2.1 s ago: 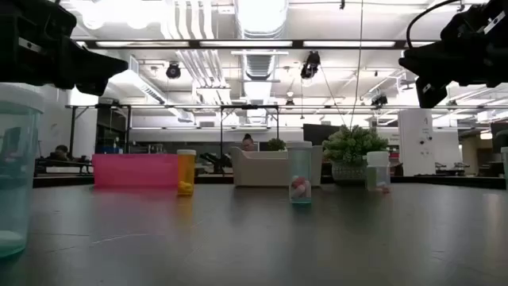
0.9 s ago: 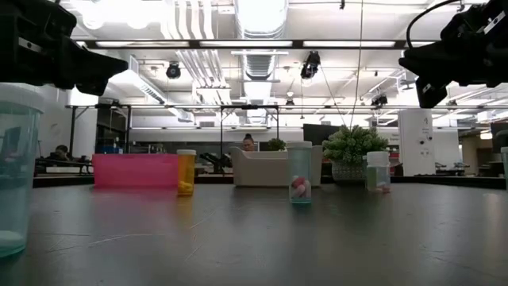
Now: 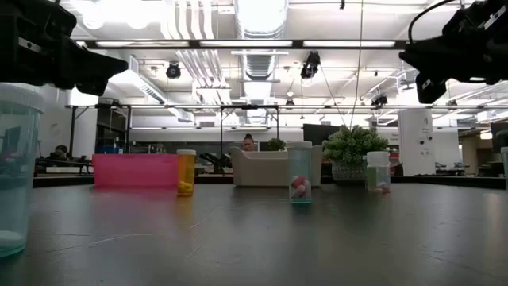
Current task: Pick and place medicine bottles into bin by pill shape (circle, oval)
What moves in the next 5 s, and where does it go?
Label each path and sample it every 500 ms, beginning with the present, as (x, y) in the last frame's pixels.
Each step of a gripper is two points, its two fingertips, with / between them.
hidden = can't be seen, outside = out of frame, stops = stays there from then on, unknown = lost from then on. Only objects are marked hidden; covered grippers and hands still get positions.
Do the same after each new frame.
orange pill bottle: (186, 172) (186, 172) (186, 172) (186, 172) (186, 172) (186, 172) (186, 172) (186, 172) (186, 172) (178, 157) (168, 138)
left gripper: (128, 65)/(124, 66) (128, 64)/(124, 65) (124, 27)/(120, 26) (134, 11)/(131, 9) (162, 46)/(160, 44) (180, 103)/(182, 99) (187, 136)/(190, 132) (185, 156)/(190, 152) (186, 162)/(190, 158) (179, 149)/(183, 146) (169, 132)/(173, 129)
right gripper: (398, 56)/(405, 47) (398, 57)/(405, 48) (394, 59)/(398, 47) (392, 43)/(396, 33) (394, 19)/(398, 10) stops

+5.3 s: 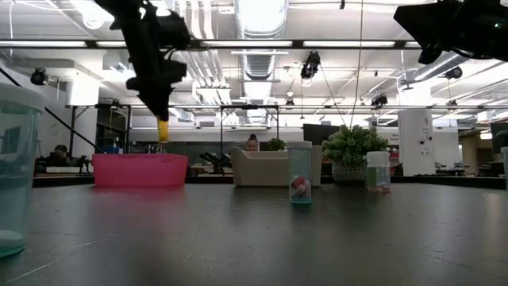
orange pill bottle: (162, 126) (151, 143) (143, 156) hidden hidden hidden hidden hidden hidden hidden hidden
left gripper: (164, 122)/(167, 119) (154, 139)/(149, 137) (148, 152)/(137, 150) (148, 153)/(136, 151) (148, 144)/(136, 142) (158, 114)/(156, 111) (183, 74)/(186, 69) (194, 54)/(194, 49) (190, 46)/(189, 41) (186, 38)/(183, 33) (179, 31)/(176, 24)
right gripper: (393, 17)/(398, 10) (393, 17)/(398, 10) (393, 17)/(398, 10) (393, 17)/(398, 10) (393, 17)/(398, 10) (392, 18)/(397, 10) (381, 15)/(385, 6) (370, 31)/(374, 25) (364, 64)/(367, 60) (361, 92)/(366, 92) (370, 109)/(383, 109)

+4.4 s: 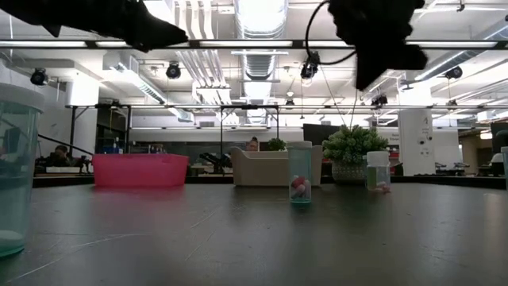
clear pill bottle with green label: (378, 172) (378, 172) (378, 172) (378, 172) (379, 172) (372, 163) (321, 133) (274, 126) (265, 154) (266, 170) (266, 170)
left gripper: (187, 40)/(185, 35) (179, 30)/(175, 24) (179, 33)/(177, 27) stops
right gripper: (359, 90)/(362, 89) (372, 103)/(383, 103) (359, 132)/(383, 130) (365, 162)/(385, 157) (370, 169)/(387, 164) (365, 161)/(381, 157) (314, 130)/(329, 128) (268, 123)/(281, 122) (260, 147)/(272, 146) (260, 154)/(273, 153) (257, 145)/(270, 144)

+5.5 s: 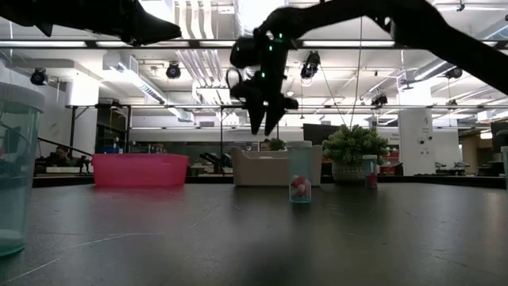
left gripper: (182, 33)/(179, 29) (180, 30)/(176, 22) (178, 27)/(172, 15) (177, 27)/(170, 12) (184, 36)/(177, 20) (202, 48)/(198, 33) (216, 51)/(213, 38) (219, 52)/(217, 42) stops
right gripper: (254, 135)/(267, 136) (267, 123)/(277, 123) (281, 111)/(287, 111) (290, 95)/(292, 91) (298, 79)/(296, 72) (310, 75)/(309, 69) (312, 75)/(313, 68) (313, 86)/(315, 75) (308, 115)/(319, 82) (301, 134)/(310, 104) (295, 147)/(297, 130)

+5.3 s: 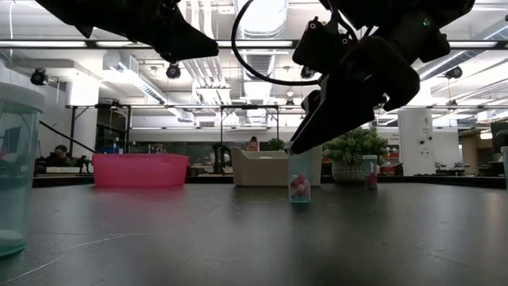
teal bottle with red and pink pills: (299, 172) (298, 170) (281, 133) (283, 142) (284, 150) (285, 159) (282, 167) stops
left gripper: (218, 53)/(217, 45) (218, 53)/(217, 45) (217, 48)/(216, 44) (216, 47)/(215, 43) (215, 46)/(214, 42) (214, 45)/(213, 41) (214, 45)/(213, 41) (214, 45)/(213, 41) (213, 46)/(212, 40) (210, 50)/(209, 36) (192, 72)/(193, 47)
right gripper: (291, 154)/(289, 146) (291, 153)/(290, 145) (275, 118)/(274, 111) (276, 129)/(280, 124) (277, 139)/(286, 137) (277, 149)/(290, 149) (275, 155)/(288, 155) (275, 153)/(289, 153) (274, 131)/(287, 131) (273, 94)/(283, 96) (286, 45)/(286, 37)

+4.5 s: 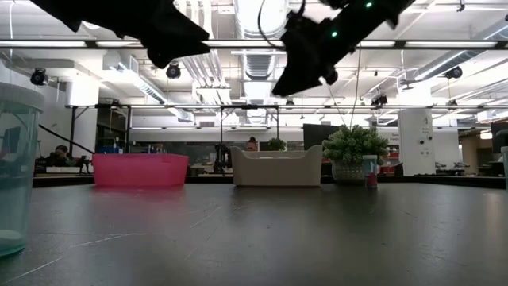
teal bottle with pale pills: hidden hidden hidden hidden hidden hidden hidden hidden (119, 96) (156, 123) (155, 151)
left gripper: (210, 50)/(209, 36) (192, 72)/(193, 47) (67, 52)/(95, 36) outside outside outside outside outside (112, 86)/(120, 81) (154, 118)/(155, 113) (156, 146)/(149, 144)
right gripper: (273, 94)/(283, 96) (286, 45)/(286, 37) (296, 41)/(295, 34) (294, 38)/(294, 31) (294, 37)/(294, 29) (294, 37)/(294, 29) (294, 37)/(294, 29) (294, 41)/(294, 35) (295, 48)/(295, 43) (300, 66)/(301, 62) (305, 85)/(306, 81)

